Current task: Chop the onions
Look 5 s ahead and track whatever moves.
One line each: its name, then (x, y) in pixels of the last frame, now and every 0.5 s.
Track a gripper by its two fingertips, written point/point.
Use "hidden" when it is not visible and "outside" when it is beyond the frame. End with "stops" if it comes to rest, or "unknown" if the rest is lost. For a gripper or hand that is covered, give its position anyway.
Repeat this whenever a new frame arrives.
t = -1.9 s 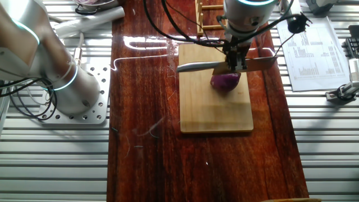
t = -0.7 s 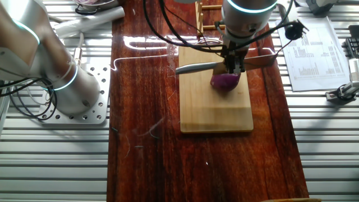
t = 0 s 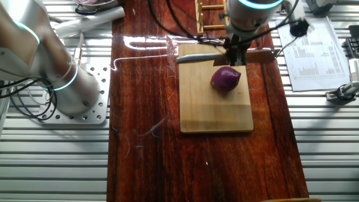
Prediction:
steel kitchen knife: (231, 58) (231, 60) (230, 62) (230, 64) (231, 69) stops
gripper: (229, 61)/(229, 62) (229, 65)/(229, 65) (228, 67)/(228, 67) (228, 69)/(228, 70) (229, 76)/(229, 76) (228, 75)/(228, 76) (228, 75)/(228, 75) (227, 75)/(227, 75) (228, 76)/(229, 76) (229, 75)/(229, 76) (228, 72)/(229, 79)

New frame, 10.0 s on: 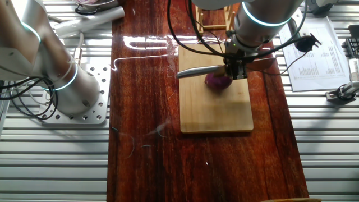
gripper: (227, 75)/(227, 75) (227, 74)/(227, 74) (226, 71)/(227, 72) (225, 71)/(225, 72) (221, 72)/(221, 72) (221, 71)/(221, 72) (221, 72)/(221, 72) (222, 73)/(222, 73) (224, 74)/(224, 74) stops

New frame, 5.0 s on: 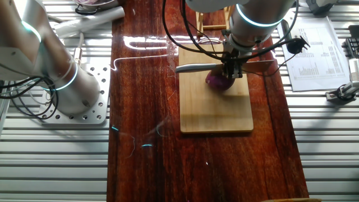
steel kitchen knife: (228, 68) (228, 68) (228, 68) (228, 68) (225, 69) (219, 71) (219, 73) (219, 73) (220, 73) stops
gripper: (224, 74)/(225, 75) (225, 74)/(225, 74) (224, 74)/(225, 74) (224, 74)/(225, 74) (224, 74)/(225, 74) (220, 63)/(222, 73) (222, 64)/(224, 75) (220, 64)/(221, 75) (217, 67)/(218, 73) (218, 67)/(219, 73) (221, 71)/(221, 71)

